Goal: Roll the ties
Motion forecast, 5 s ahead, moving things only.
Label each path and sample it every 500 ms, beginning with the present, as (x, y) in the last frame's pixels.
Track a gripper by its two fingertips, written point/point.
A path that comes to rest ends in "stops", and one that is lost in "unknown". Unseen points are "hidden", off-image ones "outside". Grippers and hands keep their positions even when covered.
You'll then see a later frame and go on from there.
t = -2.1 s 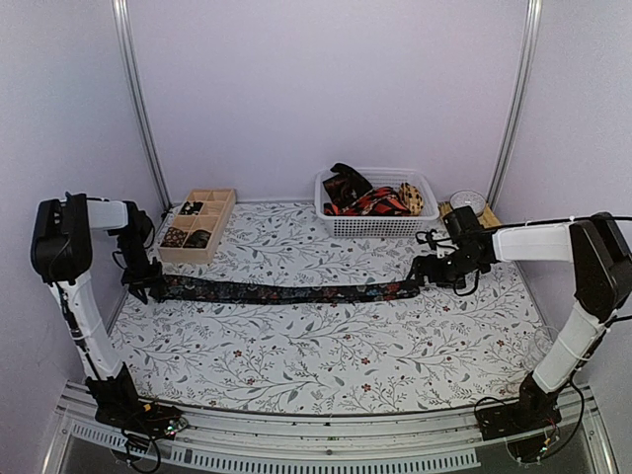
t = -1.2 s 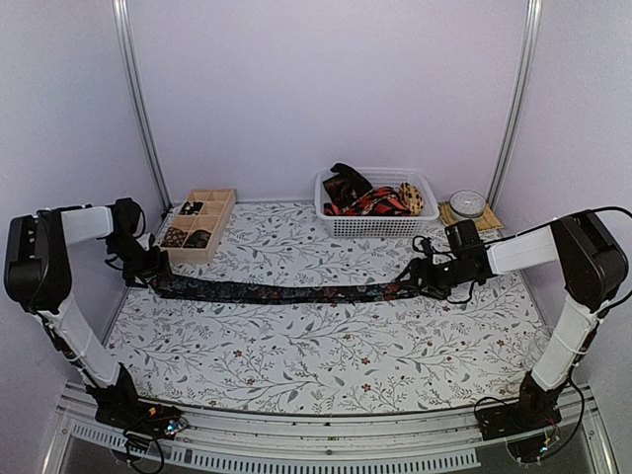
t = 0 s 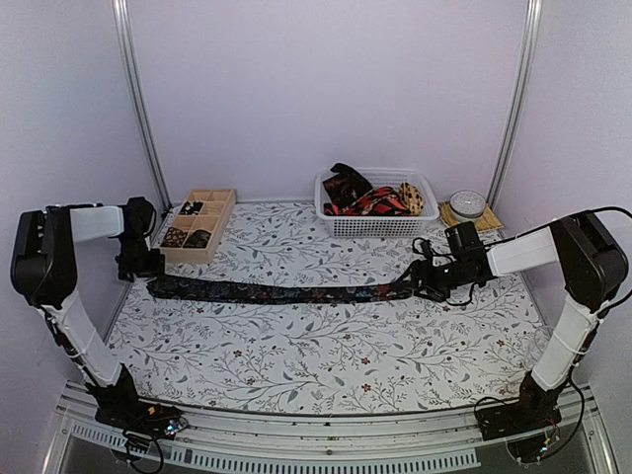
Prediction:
dark floral tie: (273, 294) (273, 294) (273, 294) (273, 294) (273, 294) (273, 294) (273, 294) (273, 294) (273, 294) (273, 294) (283, 307)
robot's left gripper: (133, 280)/(161, 279) (182, 260)/(209, 261) (237, 281)/(263, 288) (242, 275)/(268, 283) (279, 239)/(306, 245) (313, 263)/(328, 266) (317, 276)/(331, 281) (317, 276)/(333, 282) (314, 273)/(331, 280) (323, 281)/(336, 285) (358, 308)/(367, 312)
robot's right gripper: (397, 283)/(415, 293) (397, 284)/(412, 293) (401, 286)/(410, 290) (399, 285)/(415, 294) (405, 265)/(419, 273) (388, 254)/(394, 262) (385, 280)/(392, 288) (385, 285)/(395, 291) (380, 280)/(391, 287) (398, 262)/(414, 268) (414, 298)/(430, 303)

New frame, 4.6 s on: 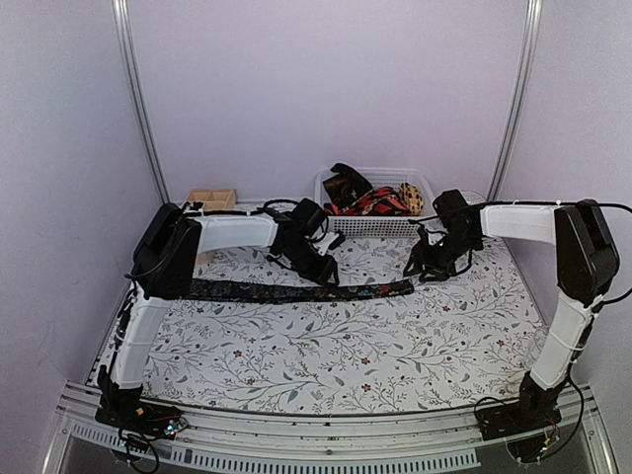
dark floral tie: (273, 294) (286, 310) stops
robot's left gripper: (326, 282)/(338, 287) (365, 316)/(374, 320) (357, 304)/(370, 309) (350, 298)/(365, 304) (349, 297)/(363, 307) (348, 296)/(362, 307) (347, 296)/(362, 307) (346, 295)/(362, 307) (290, 282)/(314, 298) (241, 266)/(271, 279) (211, 272)/(242, 278)
robot's right gripper: (404, 274)/(420, 279) (416, 298)/(432, 303) (425, 307)/(442, 313) (423, 326)/(435, 330) (423, 323)/(436, 327) (422, 321)/(422, 321) (426, 327)/(427, 327) (423, 330)/(424, 330) (416, 305)/(422, 306) (410, 312)/(422, 314) (409, 321)/(421, 322)

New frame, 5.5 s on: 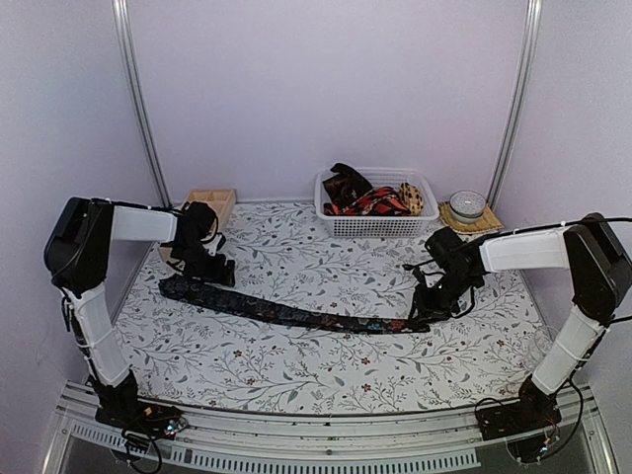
robot's left gripper: (204, 284)/(234, 286) (197, 303)/(229, 301) (267, 216)/(294, 232) (354, 274)/(361, 303) (370, 301)/(371, 329) (370, 322)/(370, 341) (374, 320)/(374, 341) (368, 321)/(368, 341) (369, 324)/(370, 341) (368, 316)/(370, 345) (393, 280)/(403, 302)
robot's right gripper: (410, 321)/(422, 322) (412, 321)/(423, 322) (406, 302)/(423, 306) (421, 312)/(438, 320) (424, 324)/(440, 333) (422, 319)/(437, 329) (421, 316)/(436, 327) (420, 314)/(434, 325) (420, 315)/(434, 326) (422, 317)/(436, 327) (424, 324)/(435, 331)

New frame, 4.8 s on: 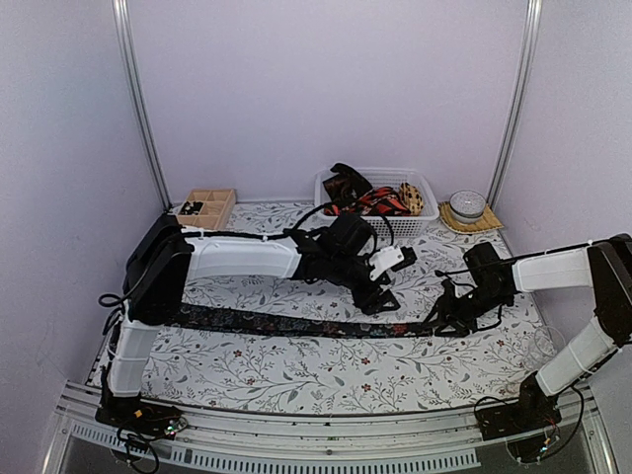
dark floral tie: (278, 325) (281, 326) (285, 326) (302, 323) (310, 321) (308, 321) (305, 321) stops
robot's left gripper: (387, 283)/(397, 308) (387, 303)/(399, 322) (383, 303)/(397, 319) (389, 289)/(406, 303) (388, 294)/(407, 308) (386, 292)/(405, 305) (387, 293)/(403, 305) (390, 293)/(407, 307) (391, 294)/(409, 307) (394, 292)/(414, 302) (397, 290)/(411, 296)
robot's right gripper: (424, 324)/(436, 332) (425, 324)/(432, 329) (436, 329)/(438, 330) (463, 309)/(465, 309) (458, 302)/(460, 303) (445, 302)/(447, 302) (432, 303)/(437, 304) (423, 304)/(434, 306) (414, 308)/(424, 311) stops

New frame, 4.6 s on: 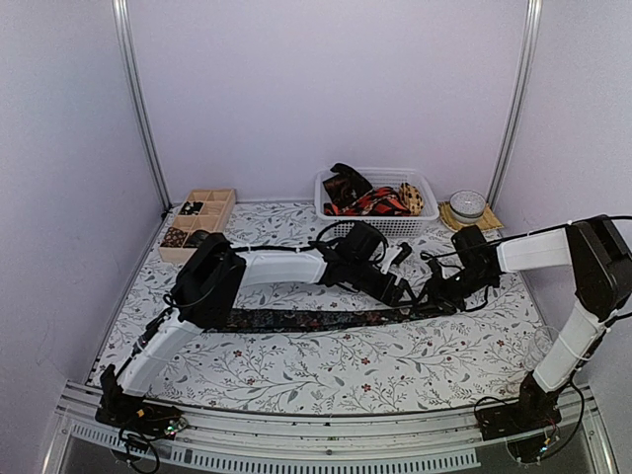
robot's left gripper: (395, 292)/(414, 300) (397, 292)/(410, 296) (405, 300)/(411, 300) (407, 303)/(414, 302) (409, 304)/(415, 303) (408, 305)/(412, 305) stops
robot's right gripper: (413, 307)/(423, 312) (413, 306)/(422, 311) (414, 306)/(423, 311) (414, 306)/(423, 311) (415, 307)/(423, 312) (414, 305)/(422, 311) (418, 280)/(428, 288) (432, 301)/(446, 309) (432, 312)/(449, 315) (420, 291)/(443, 275) (432, 311)/(438, 282)

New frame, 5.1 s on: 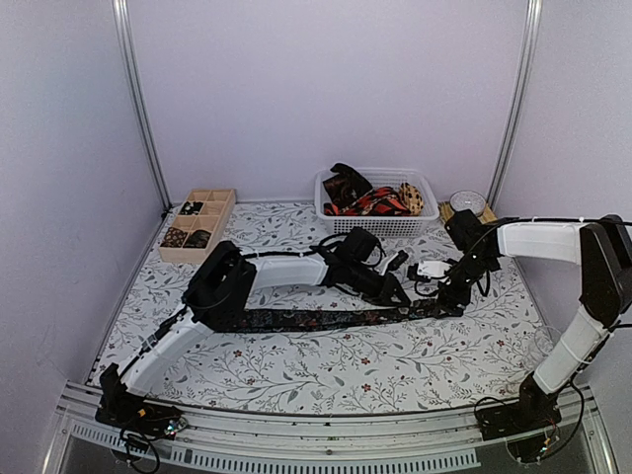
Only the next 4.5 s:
robot's left gripper: (403, 304)/(407, 304) (390, 296)/(397, 295) (366, 289)/(374, 287) (363, 287)/(370, 285) (363, 283)/(374, 280) (381, 267)/(393, 265) (404, 293)/(415, 291) (409, 293)/(418, 293) (412, 296)/(416, 296) (411, 298)/(415, 298)
robot's right gripper: (436, 316)/(440, 287) (437, 319)/(438, 289) (431, 318)/(430, 295) (431, 313)/(430, 301) (429, 315)/(428, 289) (419, 283)/(432, 249) (418, 252)/(442, 256) (418, 297)/(434, 307) (418, 294)/(436, 305) (423, 291)/(441, 302)

